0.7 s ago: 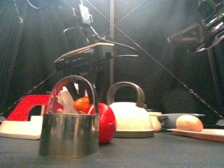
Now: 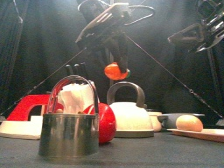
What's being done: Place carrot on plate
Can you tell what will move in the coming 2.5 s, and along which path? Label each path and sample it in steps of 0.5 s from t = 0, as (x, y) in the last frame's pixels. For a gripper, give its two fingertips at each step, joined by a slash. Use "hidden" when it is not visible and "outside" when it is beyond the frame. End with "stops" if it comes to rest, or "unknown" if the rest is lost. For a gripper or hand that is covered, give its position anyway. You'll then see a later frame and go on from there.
orange toy carrot: (116, 72) (147, 72) (173, 76) (184, 83) (196, 90) (205, 95)
left gripper: (110, 69)/(124, 72) (139, 70)/(155, 71) (163, 75)/(182, 74) (174, 83)/(194, 81) (185, 90)/(206, 88) (193, 96)/(216, 94)
right gripper: (168, 39)/(170, 42) (174, 51)/(176, 54) (180, 63)/(182, 67) (181, 64)/(183, 67) (182, 65)/(184, 68) (183, 65)/(185, 68)

